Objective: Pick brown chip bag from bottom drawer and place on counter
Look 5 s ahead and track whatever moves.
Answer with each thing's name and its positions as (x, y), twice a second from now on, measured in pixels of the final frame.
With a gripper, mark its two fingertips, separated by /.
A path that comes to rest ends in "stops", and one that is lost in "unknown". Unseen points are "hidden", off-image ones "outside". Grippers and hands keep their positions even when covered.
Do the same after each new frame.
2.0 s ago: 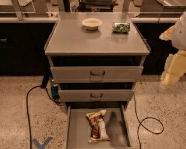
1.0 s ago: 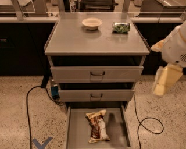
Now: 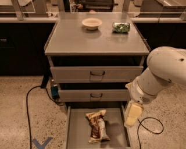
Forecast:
robot gripper with yellow fingers: (127, 125)/(126, 86) (126, 127)/(125, 88) (124, 132)/(121, 94) (119, 137)/(118, 102) (118, 140)/(118, 107) (115, 143)/(116, 110) (107, 146)/(110, 116) (104, 146)/(110, 117) (100, 145)/(108, 118) (93, 139)/(103, 118) (88, 133)/(100, 120)

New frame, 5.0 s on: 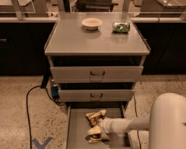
brown chip bag: (98, 126) (98, 126) (98, 126) (97, 126) (96, 126) (94, 128) (94, 128) (93, 123) (92, 119) (94, 113) (94, 111)
robot gripper with yellow fingers: (88, 133)/(100, 120) (88, 131)/(98, 121) (89, 130)/(98, 122) (87, 129)/(96, 121) (85, 129)/(94, 120) (88, 127)/(92, 123) (90, 125)/(92, 124) (89, 120)/(92, 119) (89, 115)/(92, 115) (91, 110)/(94, 109) (91, 107)/(94, 106)

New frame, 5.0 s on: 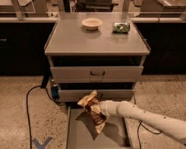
brown chip bag: (94, 111) (95, 103) (95, 93) (94, 85) (93, 79) (93, 73) (94, 56) (92, 37) (91, 23) (91, 15) (90, 16)
robot gripper with yellow fingers: (91, 107)/(94, 106) (91, 99)/(94, 98) (92, 88)/(94, 87) (91, 80)/(94, 79) (90, 74)/(94, 72) (90, 68)/(94, 66) (90, 51)/(94, 49) (89, 31)/(92, 29) (88, 16)/(92, 15) (88, 8)/(92, 7) (87, 9)/(91, 8)

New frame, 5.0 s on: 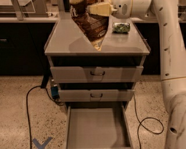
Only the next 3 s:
brown chip bag: (90, 16) (93, 20) (95, 23) (98, 26) (101, 29) stops
robot gripper with yellow fingers: (87, 9)/(91, 8) (90, 13)/(93, 11) (92, 17)/(95, 15) (95, 21)/(98, 19) (97, 24)/(100, 22) stops

